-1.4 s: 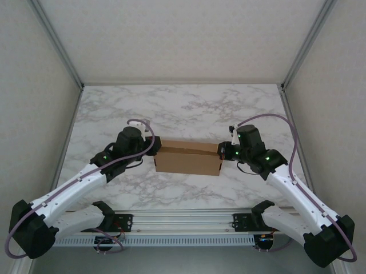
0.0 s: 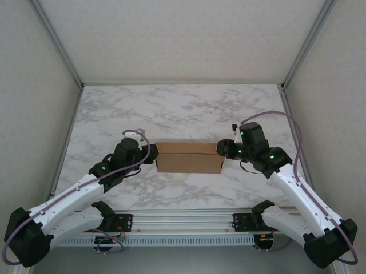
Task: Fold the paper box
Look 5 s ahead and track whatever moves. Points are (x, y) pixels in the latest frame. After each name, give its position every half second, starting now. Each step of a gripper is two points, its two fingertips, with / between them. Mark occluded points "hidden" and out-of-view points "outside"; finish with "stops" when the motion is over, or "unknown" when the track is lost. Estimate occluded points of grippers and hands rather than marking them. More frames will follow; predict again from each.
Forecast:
brown cardboard box: (190, 158) (190, 158) (189, 158) (188, 158) (187, 153) (185, 148) (183, 141) (181, 148) (182, 154) (184, 157) (185, 160)
robot's left gripper: (152, 147)/(156, 146) (152, 147)/(156, 146) (149, 146)/(153, 145) (147, 145)/(155, 144) (153, 148)/(157, 147) (153, 143)/(156, 143) (150, 125)/(153, 125) (147, 140)/(150, 140) (146, 151)/(150, 150) (148, 164)/(155, 163) (148, 165)/(159, 162)
robot's right gripper: (218, 147)/(225, 148) (222, 148)/(228, 149) (221, 146)/(223, 147) (221, 148)/(223, 149) (221, 148)/(222, 148) (218, 143)/(220, 143) (215, 133)/(217, 133) (213, 141)/(216, 142) (214, 155)/(216, 155) (214, 169)/(218, 168) (213, 174)/(221, 173)

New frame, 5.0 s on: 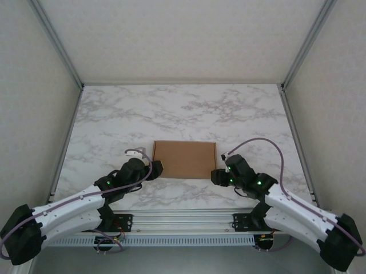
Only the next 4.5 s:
brown cardboard box: (185, 160) (183, 159) (183, 151) (183, 144) stops
robot's left gripper: (148, 165)/(159, 163) (149, 167)/(160, 165) (149, 156)/(160, 153) (151, 142)/(165, 139) (133, 115)/(153, 112) (97, 131)/(118, 127) stops
robot's right gripper: (213, 174)/(221, 173) (212, 171)/(220, 171) (211, 162)/(218, 163) (210, 151)/(221, 153) (220, 121)/(242, 121) (216, 134)/(236, 127) (240, 135)/(259, 136) (237, 133)/(256, 133) stops

